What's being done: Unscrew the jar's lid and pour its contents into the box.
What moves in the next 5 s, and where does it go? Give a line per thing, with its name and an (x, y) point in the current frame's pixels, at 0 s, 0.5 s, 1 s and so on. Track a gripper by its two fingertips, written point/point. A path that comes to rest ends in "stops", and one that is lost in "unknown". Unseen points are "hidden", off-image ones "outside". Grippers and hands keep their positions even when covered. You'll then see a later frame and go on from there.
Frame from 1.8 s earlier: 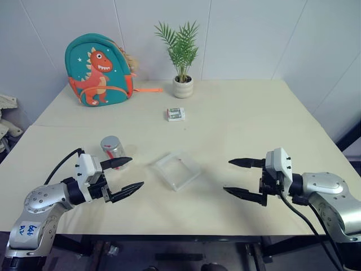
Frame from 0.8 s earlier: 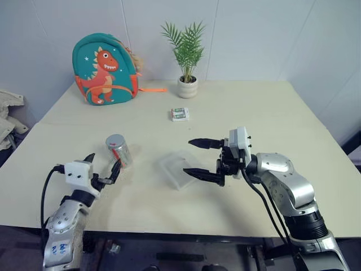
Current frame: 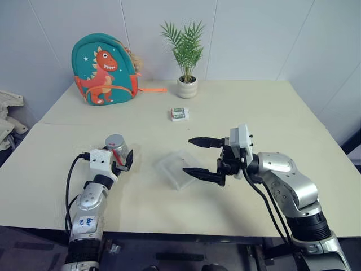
silver can-shaped jar: (120, 151) (128, 147) (150, 152) (171, 160) (171, 163) (172, 166) (177, 174) (180, 181) (180, 175) (179, 172) (179, 169)
round gray lid: (115, 141) (124, 136) (148, 139) (169, 146) (170, 148) (171, 151) (176, 160) (180, 166) (179, 161) (179, 159) (179, 156)
left gripper: (109, 145)/(133, 150) (121, 140)/(139, 144) (147, 144)/(159, 153) (170, 151)/(177, 166) (173, 154)/(181, 168) (176, 156)/(184, 171) (182, 164)/(189, 181) (185, 171)/(192, 189) (184, 166)/(190, 183) (183, 163)/(190, 179) (183, 160)/(190, 176)
right gripper: (188, 141)/(182, 169) (189, 140)/(181, 167) (182, 138)/(170, 162) (175, 137)/(160, 157) (172, 140)/(162, 158) (170, 142)/(163, 160) (174, 148)/(173, 171) (177, 150)/(180, 179) (176, 145)/(177, 172) (174, 142)/(172, 168) (175, 140)/(170, 164)

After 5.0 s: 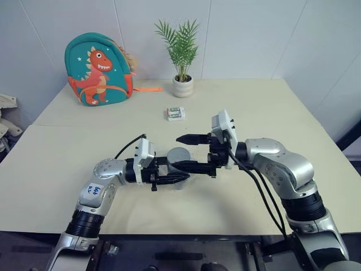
right gripper: (175, 140)/(170, 164) (174, 141)/(168, 164) (172, 142)/(166, 165) (173, 142)/(165, 165) (203, 137)/(195, 155) (187, 140)/(178, 160) (180, 141)/(172, 163) (185, 140)/(178, 162) (211, 132)/(202, 149) (184, 142)/(176, 165) (175, 141)/(167, 165)

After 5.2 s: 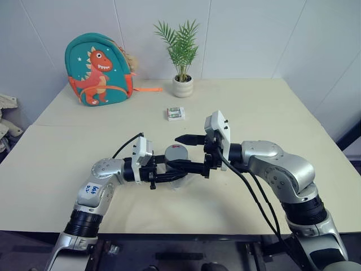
silver can-shaped jar: (177, 167) (177, 167) (177, 167) (178, 167) (178, 167) (175, 164) (175, 164) (169, 156) (162, 148) (154, 133) (153, 122)
round gray lid: (177, 153) (176, 153) (177, 153) (177, 153) (177, 153) (174, 148) (216, 126) (229, 143) (232, 157) (235, 166) (237, 167)
left gripper: (181, 158)/(188, 173) (181, 157)/(188, 172) (181, 157)/(188, 172) (182, 157)/(188, 173) (182, 157)/(188, 173) (180, 154)/(187, 169) (179, 154)/(186, 168) (173, 147)/(181, 160) (166, 139)/(175, 151) (156, 126)/(166, 133) (156, 120)/(162, 118)
right gripper: (174, 139)/(166, 163) (188, 138)/(181, 161) (192, 134)/(187, 158) (178, 141)/(173, 164) (174, 140)/(168, 164) (170, 139)/(165, 154) (212, 120)/(206, 131) (227, 129)/(218, 141) (231, 134)/(219, 150) (229, 135)/(217, 157) (230, 140)/(219, 165)

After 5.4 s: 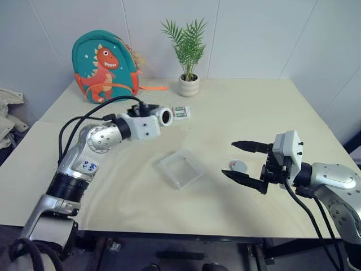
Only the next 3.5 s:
silver can-shaped jar: (152, 113) (174, 118) (166, 120) (137, 121) (104, 134) (99, 140) stops
left gripper: (156, 116)/(160, 106) (180, 117)/(186, 114) (171, 118)/(178, 119) (131, 112)/(146, 122) (96, 127)/(111, 129) (88, 135)/(107, 137) (87, 145)/(109, 149) (102, 143)/(121, 163)
right gripper: (231, 143)/(221, 171) (226, 139)/(214, 163) (224, 137)/(211, 159) (217, 134)/(205, 158) (202, 132)/(194, 158) (198, 133)/(191, 160) (202, 137)/(195, 163) (218, 141)/(211, 167)

